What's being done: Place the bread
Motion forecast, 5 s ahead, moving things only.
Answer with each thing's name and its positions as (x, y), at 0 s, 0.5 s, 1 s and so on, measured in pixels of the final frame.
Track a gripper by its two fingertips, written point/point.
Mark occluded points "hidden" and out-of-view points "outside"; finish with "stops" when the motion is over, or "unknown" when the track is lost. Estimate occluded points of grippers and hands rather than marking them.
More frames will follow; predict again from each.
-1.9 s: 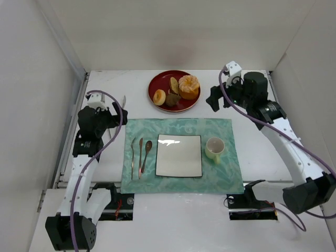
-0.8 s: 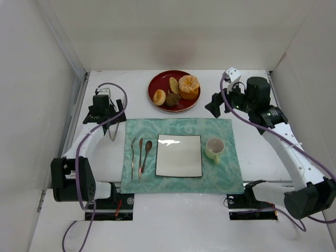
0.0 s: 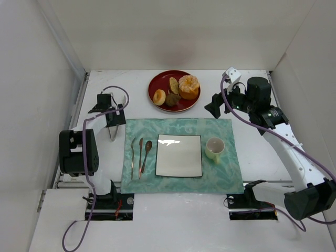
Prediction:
metal tongs: (113, 117) (113, 117) (113, 117) (112, 116) (110, 105) (125, 92) (147, 84) (158, 78) (159, 82) (161, 86) (162, 87)
robot's left gripper: (105, 125)/(122, 123) (106, 127)/(122, 124) (107, 127)/(120, 125) (110, 126)/(117, 125) (110, 117)/(117, 115) (119, 101)/(127, 101) (147, 88)/(154, 89) (153, 84)/(160, 84) (153, 89)/(159, 89) (154, 91)/(161, 91) (156, 94)/(162, 94)

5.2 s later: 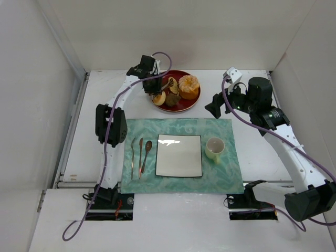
metal tongs: (162, 88) (160, 83) (156, 74) (160, 111) (162, 149) (162, 156) (156, 146) (150, 135) (131, 116) (113, 107) (108, 105)
oval bread slice: (174, 86) (172, 80) (171, 65) (180, 99) (182, 142) (180, 152) (180, 153) stops
robot's left gripper: (157, 94)/(161, 94) (156, 89)/(160, 89) (151, 74)/(155, 74) (153, 121)/(157, 122) (156, 154)/(161, 155) (154, 161)/(158, 162) (151, 162)/(159, 164) (146, 147)/(154, 148) (128, 126)/(136, 125) (104, 116)/(111, 114) (106, 118)/(111, 116)
robot's right gripper: (205, 106)/(219, 94) (206, 106)/(219, 93) (206, 106)/(220, 93) (209, 102)/(224, 90) stops

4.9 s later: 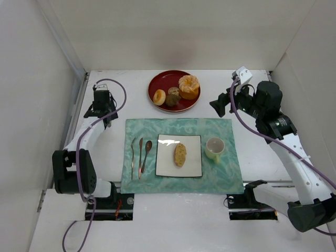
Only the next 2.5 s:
metal tongs: (108, 104) (107, 111) (107, 117) stops
robot's left gripper: (106, 116)/(112, 115) (105, 123)/(110, 121) (104, 128)/(113, 126) (102, 130)/(115, 127) (97, 113)/(116, 108) (110, 102)/(129, 102)

